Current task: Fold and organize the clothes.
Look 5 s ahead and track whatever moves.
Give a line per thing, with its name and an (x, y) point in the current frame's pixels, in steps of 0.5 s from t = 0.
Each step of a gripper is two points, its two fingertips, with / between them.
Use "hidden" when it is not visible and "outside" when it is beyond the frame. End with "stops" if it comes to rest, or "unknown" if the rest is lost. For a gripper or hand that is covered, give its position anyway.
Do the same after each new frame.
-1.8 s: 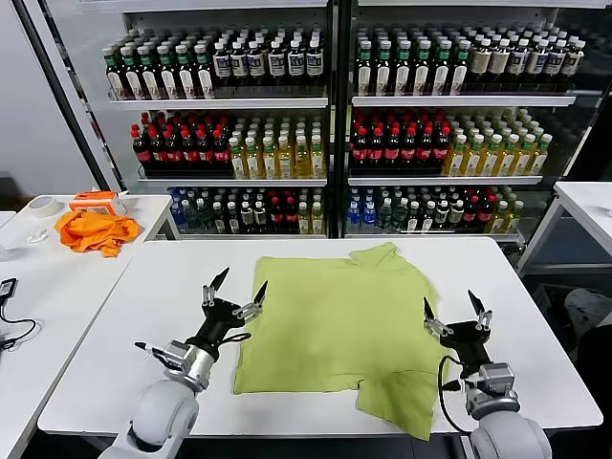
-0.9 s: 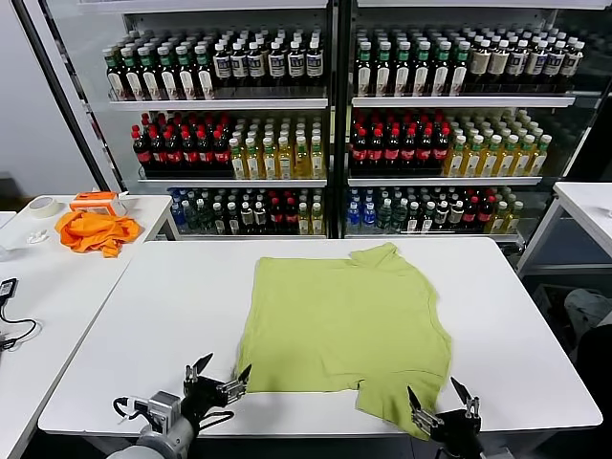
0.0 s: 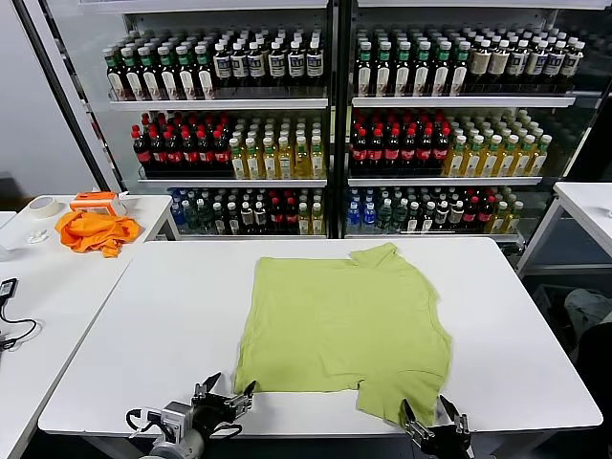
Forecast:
light green T-shirt: (348, 330) (347, 329) (346, 327) (341, 334) (338, 339) (339, 331) (339, 323) stops
robot's left gripper: (224, 374)/(255, 381) (240, 379)/(250, 381) (239, 362)/(241, 362) (227, 362)/(229, 363) (222, 360)/(224, 360) (234, 334)/(236, 335) (245, 326)/(247, 326) (242, 318)/(246, 318) (222, 311)/(246, 315) (219, 329)/(251, 336) (230, 339)/(246, 343)
robot's right gripper: (431, 405)/(406, 408) (416, 403)/(413, 403) (417, 393)/(414, 393) (415, 408)/(413, 408) (415, 377)/(412, 378) (410, 357)/(407, 357) (407, 354)/(405, 354) (413, 346)/(400, 347) (442, 353)/(406, 355) (442, 367)/(407, 368) (427, 368)/(414, 368)

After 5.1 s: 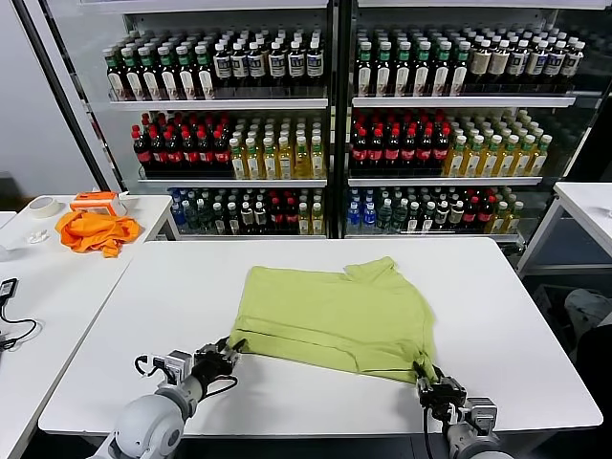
light green T-shirt: (337, 319) (332, 326) (325, 347) (324, 354) (324, 354) (324, 355) (324, 355) (324, 355) (324, 355) (322, 354) (317, 354)
robot's left gripper: (233, 341)/(245, 344) (231, 354)/(233, 354) (217, 384)/(219, 384) (201, 371)/(221, 376) (195, 331)/(232, 340) (211, 303)/(244, 310) (211, 298)/(242, 304) (212, 295)/(242, 301) (224, 299)/(240, 303) (236, 294)/(238, 294) (236, 296)/(237, 296)
robot's right gripper: (425, 368)/(417, 368) (423, 379)/(420, 380) (424, 395)/(417, 396) (445, 375)/(413, 380) (433, 316)/(395, 319) (405, 281)/(371, 282) (390, 281)/(359, 281) (382, 282)/(351, 282) (371, 285)/(356, 285) (368, 280)/(366, 281) (379, 290)/(376, 291)

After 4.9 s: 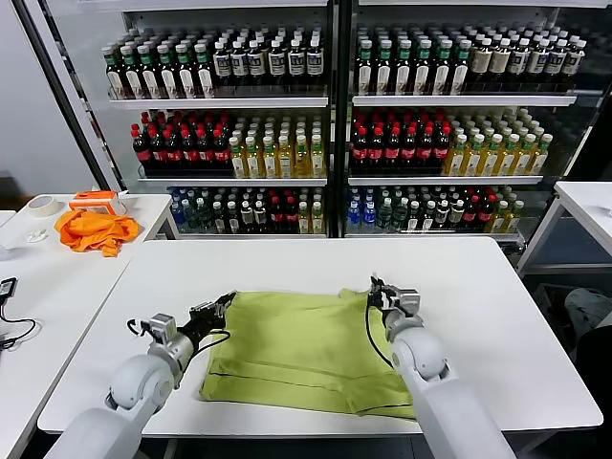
light green T-shirt: (318, 353) (314, 360) (316, 365) (318, 370) (318, 370) (318, 370) (318, 370) (318, 370) (320, 370) (288, 365) (229, 357)
robot's left gripper: (235, 292)/(236, 292) (233, 306)/(235, 307) (227, 316)/(229, 317) (229, 328)/(230, 329) (218, 325)/(232, 329) (206, 336)/(240, 338) (208, 347)/(245, 346) (218, 353)/(243, 352) (233, 355)/(237, 355) (201, 343)/(204, 344) (122, 319)/(124, 319)
robot's right gripper: (377, 285)/(375, 285) (381, 311)/(379, 312) (386, 327)/(383, 327) (390, 336)/(387, 336) (408, 341)/(387, 344) (419, 347)/(379, 355) (420, 352)/(380, 359) (421, 354)/(382, 361) (422, 354)/(382, 361) (419, 348)/(379, 356) (421, 341)/(381, 349)

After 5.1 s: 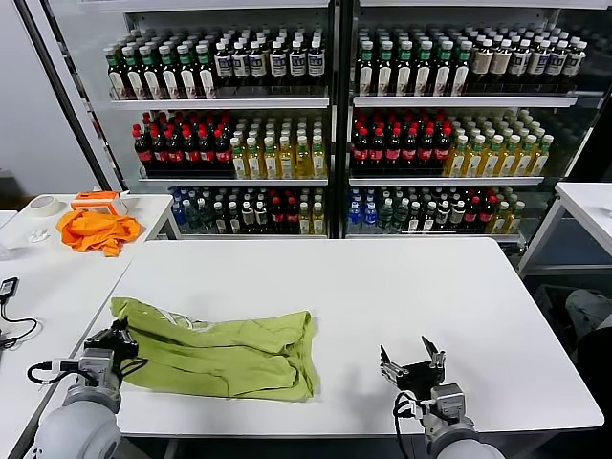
light green T-shirt: (216, 355) (245, 355) (255, 356) (257, 356) (257, 357) (258, 357) (258, 357) (258, 357) (194, 344) (117, 325) (185, 333)
robot's left gripper: (125, 315)/(127, 316) (210, 317)/(213, 317) (261, 322)/(264, 322) (282, 319)/(289, 320) (249, 305)/(278, 307) (197, 334)/(234, 337) (199, 343)/(228, 345) (220, 349)/(227, 349) (162, 316)/(165, 317) (106, 289)/(109, 289) (227, 319)/(229, 320)
robot's right gripper: (423, 341)/(383, 349) (430, 339)/(390, 347) (431, 339)/(390, 347) (430, 338)/(389, 346) (426, 333)/(385, 341) (426, 330)/(386, 339) (426, 331)/(386, 339) (427, 329)/(386, 337) stops

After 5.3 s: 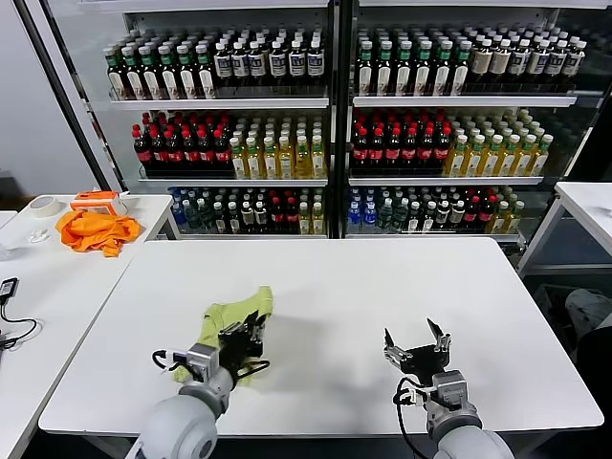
light green T-shirt: (227, 339) (249, 348) (249, 348) (254, 347) (278, 339) (303, 331) (324, 325) (325, 322) stops
robot's left gripper: (260, 312)/(263, 313) (247, 287)/(273, 291) (183, 278)/(224, 283) (167, 289)/(209, 295) (163, 294)/(205, 300) (161, 296)/(204, 301) (163, 300)/(206, 305) (165, 298)/(207, 305) (183, 275)/(223, 285) (193, 259)/(233, 272) (198, 255)/(238, 269)
robot's right gripper: (427, 323)/(387, 331) (415, 320)/(375, 329) (355, 324)/(318, 333) (315, 317)/(282, 323) (301, 321)/(287, 322) (325, 300)/(323, 301) (361, 293)/(358, 294) (361, 280)/(357, 282) (412, 271)/(387, 280) (467, 272)/(427, 279) (480, 274)/(438, 279)

